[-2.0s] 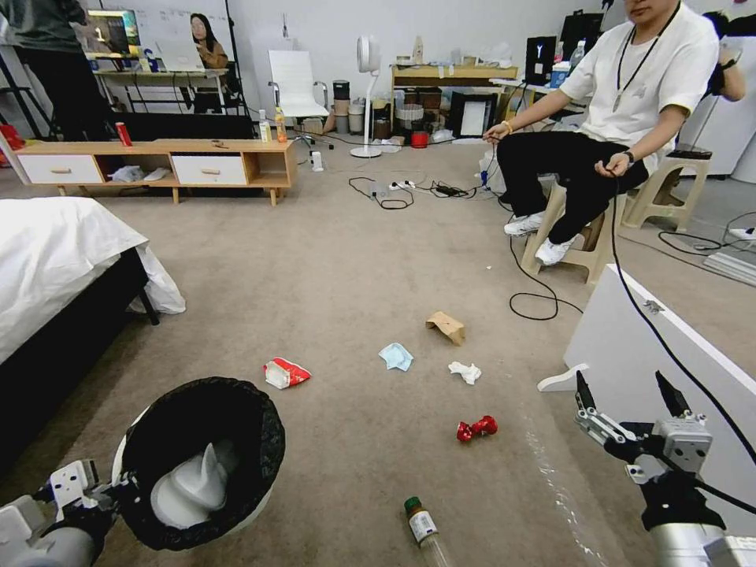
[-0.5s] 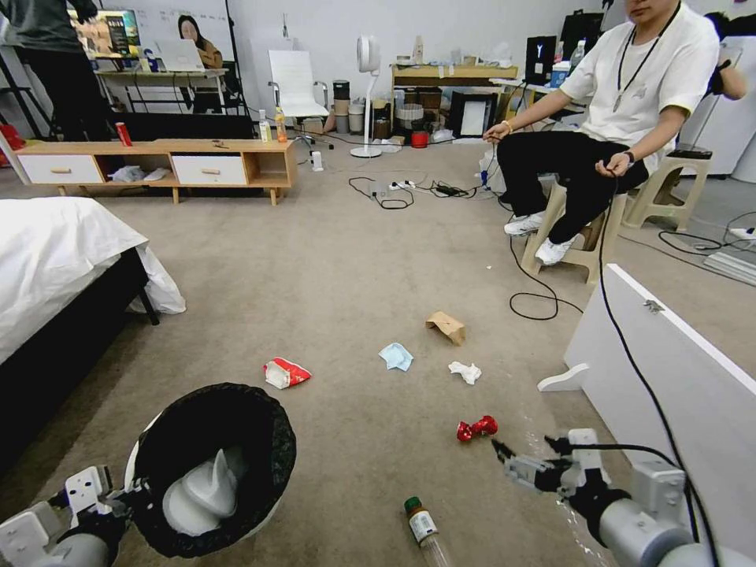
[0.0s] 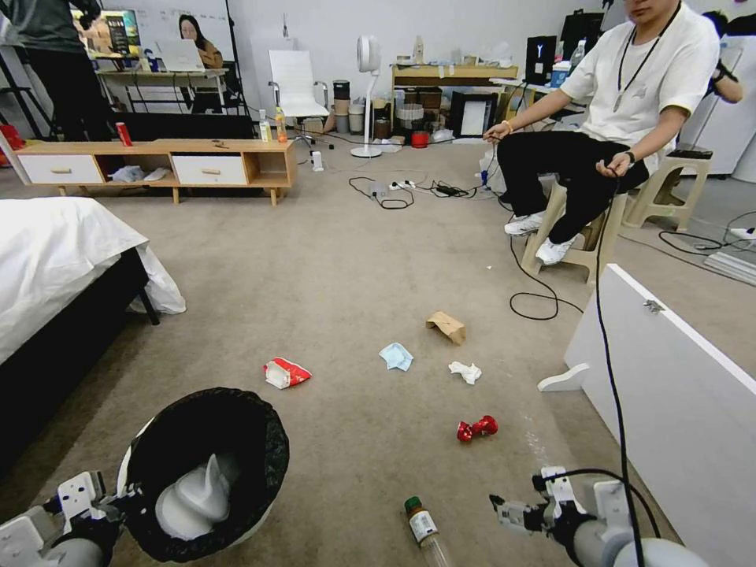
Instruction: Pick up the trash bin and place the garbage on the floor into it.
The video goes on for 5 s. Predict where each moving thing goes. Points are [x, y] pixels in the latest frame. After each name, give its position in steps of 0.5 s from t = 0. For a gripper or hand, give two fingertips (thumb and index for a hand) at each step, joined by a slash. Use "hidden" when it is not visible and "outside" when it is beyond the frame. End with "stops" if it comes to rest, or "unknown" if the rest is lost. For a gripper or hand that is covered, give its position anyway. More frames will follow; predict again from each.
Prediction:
trash bin with black liner: [204, 475] [203, 476] [201, 478] [199, 480] [198, 481] [198, 482] [199, 482] [200, 483] [202, 483] [209, 480] [222, 473]
plastic bottle with green cap: [428, 536] [428, 536] [428, 536] [428, 536] [428, 536] [428, 536] [428, 535] [428, 534] [435, 530] [443, 480] [419, 392]
robot's left gripper: [139, 480]/[140, 479] [140, 480]/[142, 479] [136, 484]/[137, 483] [133, 485]/[134, 484] [132, 487]/[134, 486] [132, 487]/[134, 486] [132, 488]/[134, 487] [134, 487]/[135, 487] [138, 488]/[139, 487] [144, 483]/[146, 482] [161, 474]/[162, 473]
robot's right gripper: [543, 493]/[492, 497] [522, 532]/[474, 542] [501, 537]/[455, 547] [488, 529]/[445, 538] [474, 524]/[432, 533] [459, 532]/[418, 542] [449, 535]/[409, 545] [443, 537]/[413, 545] [440, 539]/[428, 542] [455, 482]/[444, 484] [425, 381]/[413, 384]

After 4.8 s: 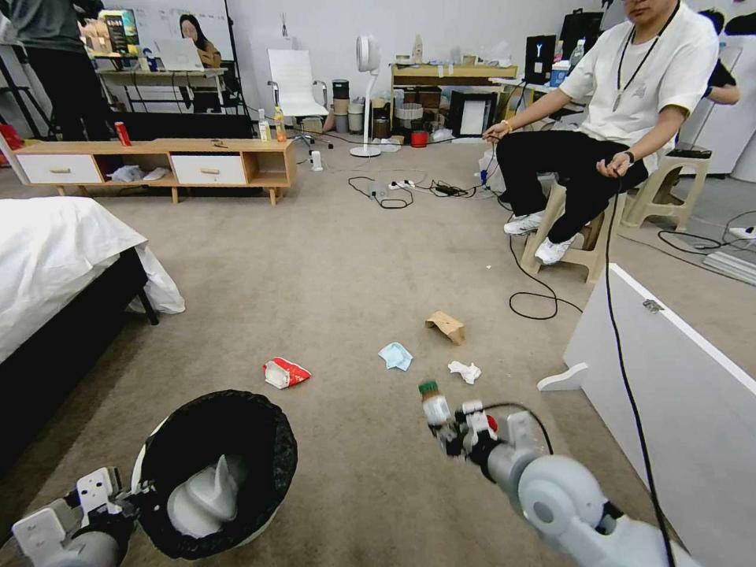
trash bin with black liner: [216, 475] [230, 471] [230, 471] [229, 471] [228, 470] [229, 471] [229, 471] [231, 472] [232, 473] [229, 472] [225, 470]
plastic bottle with green cap: [441, 422] [386, 347] [333, 372] [281, 396] [228, 421] [237, 435] [246, 450] [255, 466] [264, 483] [262, 484] [257, 480]
robot's left gripper: [152, 477]/[154, 476] [168, 473]/[170, 472] stops
robot's right gripper: [443, 422]/[431, 425] [372, 347]/[360, 351] [289, 350]/[277, 356] [247, 402]/[232, 411] [233, 427]/[218, 439] [240, 452]/[226, 464] [252, 454]/[238, 466] [270, 443]/[238, 468] [270, 420]/[216, 458] [284, 344]/[225, 377] [448, 251]/[398, 257]

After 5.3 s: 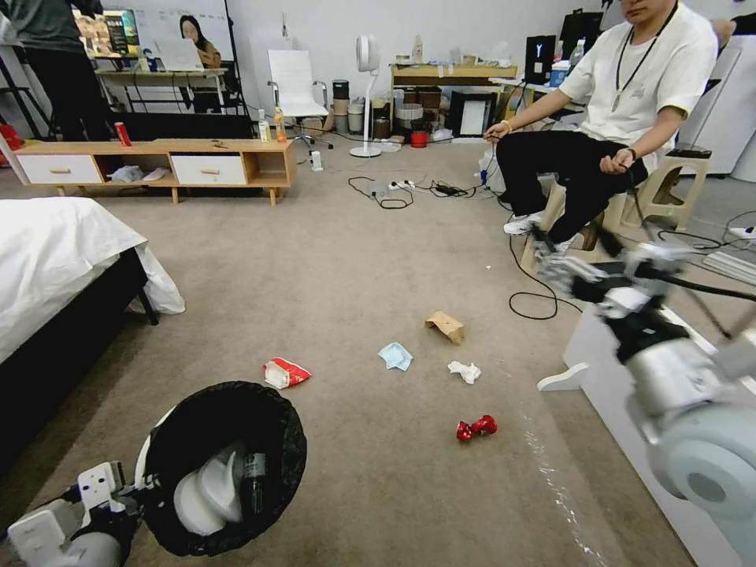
trash bin with black liner: [222, 469] [211, 476] [200, 484] [203, 484] [207, 483] [200, 484] [190, 485] [184, 485] [180, 487] stops
plastic bottle with green cap: [254, 478] [241, 489] [227, 499] [234, 496] [239, 495] [233, 497] [224, 499] [219, 500] stops
crushed red can: [477, 429] [477, 429] [477, 429] [478, 431] [480, 442] [488, 472] [498, 506] [500, 513] stops
hand on the left: [488, 133]/[484, 139] [488, 133]/[485, 139] [489, 133]/[486, 139] [489, 134]/[487, 140] [490, 137]/[488, 142] [493, 140]/[491, 146] [497, 144]/[494, 150] stops
hand on the right: [612, 163]/[601, 162] [628, 150]/[619, 152] [644, 136]/[638, 142] [661, 132]/[653, 140] [667, 149]/[660, 157] [665, 165]/[656, 169] [660, 181]/[650, 180] stops
robot's left gripper: [155, 469]/[157, 469] [137, 478]/[139, 477] [124, 490]/[126, 490] [133, 489]/[134, 488] [136, 489]/[138, 489] [124, 492]/[126, 491] [115, 496]/[117, 495] [110, 497]/[112, 496] stops
robot's right gripper: [601, 227]/[540, 228] [674, 281]/[592, 282] [668, 333]/[585, 326] [659, 343]/[578, 338] [648, 343]/[569, 342] [648, 344]/[569, 343] [645, 345]/[567, 344] [643, 345]/[565, 344] [642, 344]/[564, 344] [601, 383]/[542, 372] [563, 441]/[512, 422]

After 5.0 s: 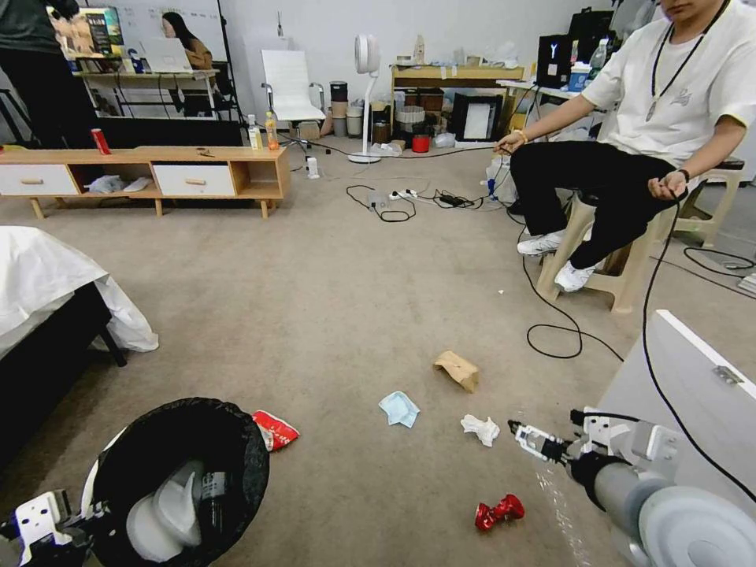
trash bin with black liner: [177, 485] [183, 488] [183, 490] [182, 492] [183, 494] [184, 495] [187, 495] [190, 496] [193, 496] stops
plastic bottle with green cap: [213, 500] [219, 502] [219, 504] [217, 507] [217, 509] [218, 510] [220, 510] [222, 511] [224, 511] stops
hand on the right: [659, 184]/[648, 182] [659, 184]/[648, 182] [660, 187]/[652, 194] [653, 191]/[658, 202] [651, 191]/[661, 205] [649, 192]/[660, 209] [648, 195]/[648, 221] stops
robot's left gripper: [104, 496]/[106, 495] [112, 497]/[113, 497] [112, 500]/[114, 499] [111, 502]/[113, 501] [111, 504]/[113, 503] [113, 504]/[115, 503] [115, 503]/[117, 502] [120, 503]/[122, 502] [122, 503]/[124, 502] [125, 504]/[126, 503] [132, 502]/[134, 501]
robot's right gripper: [563, 441]/[512, 422] [572, 488]/[524, 458] [552, 523]/[512, 483] [535, 530]/[500, 489] [526, 527]/[494, 487] [525, 529]/[495, 489] [518, 530]/[489, 490] [508, 525]/[479, 487] [502, 515]/[474, 477] [506, 517]/[478, 479] [511, 517]/[482, 479]

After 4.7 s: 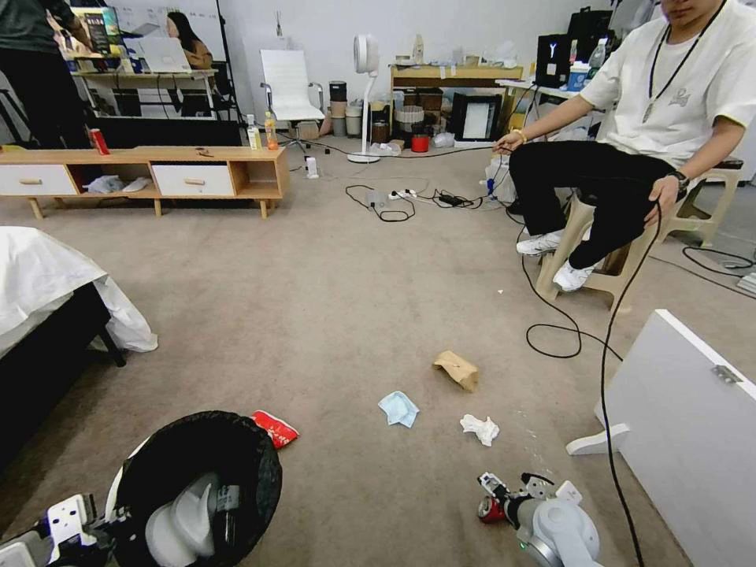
trash bin with black liner: [195, 496] [201, 496] [201, 497] [202, 499] [201, 500] [202, 501] [204, 502] [214, 496] [228, 488] [233, 472] [236, 460]
plastic bottle with green cap: [227, 513] [232, 513] [232, 514] [232, 515] [232, 518] [232, 519] [235, 519] [245, 512] [258, 506] [268, 484] [271, 471]
crushed red can: [502, 509] [502, 509] [502, 507] [502, 505] [501, 502] [501, 502] [499, 502] [520, 470] [534, 392] [462, 321] [313, 337]
robot's left gripper: [128, 502]/[130, 501] [133, 502]/[135, 501] [133, 504]/[135, 503] [133, 506]/[135, 505] [131, 508]/[133, 507] [133, 508]/[134, 507] [135, 509]/[136, 508] [147, 504]/[149, 504] [162, 491]/[164, 490] [169, 470]/[170, 469] [173, 455]/[174, 454]
robot's right gripper: [508, 518]/[479, 481] [511, 518]/[482, 480] [512, 514]/[484, 476] [517, 516]/[489, 479] [511, 520]/[483, 484] [506, 516]/[487, 490] [499, 506]/[494, 500] [509, 495]/[504, 490] [543, 389]/[536, 387] [466, 310]/[459, 310] [303, 333]/[294, 334]

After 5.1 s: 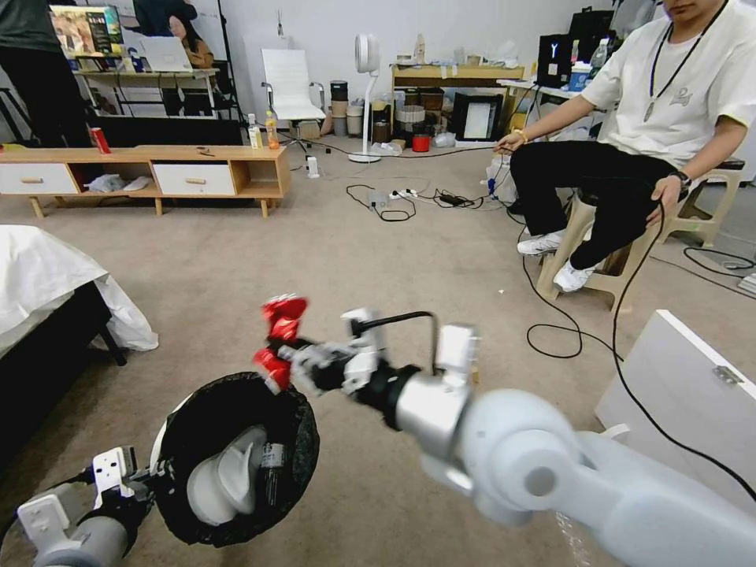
trash bin with black liner: [236, 458] [236, 458] [236, 457] [237, 457] [239, 458] [239, 460] [234, 464] [215, 474] [205, 486] [203, 496] [207, 496]
plastic bottle with green cap: [272, 469] [271, 469] [271, 468] [271, 468] [274, 470] [272, 472] [266, 475] [247, 487] [235, 502] [232, 515] [235, 515]
crushed red can: [280, 344] [274, 376] [268, 408] [270, 438] [282, 463] [284, 470] [278, 473] [260, 484] [249, 498] [247, 511] [252, 510]
robot's left gripper: [172, 453]/[174, 453] [172, 448]/[173, 447] [173, 449]/[174, 448] [176, 450]/[177, 450] [179, 452]/[180, 452] [177, 454]/[178, 454] [172, 459]/[174, 458] [143, 479]/[144, 478] [132, 494]/[133, 493] [133, 503]/[135, 502] [138, 504]/[139, 503]
robot's right gripper: [281, 346]/[272, 348] [246, 413]/[236, 417] [250, 431]/[241, 436] [274, 430]/[266, 434] [264, 430]/[235, 443] [287, 397]/[229, 419] [355, 298]/[301, 306] [541, 194]/[491, 191] [645, 226]/[570, 235] [653, 261]/[577, 267] [634, 301]/[561, 303]

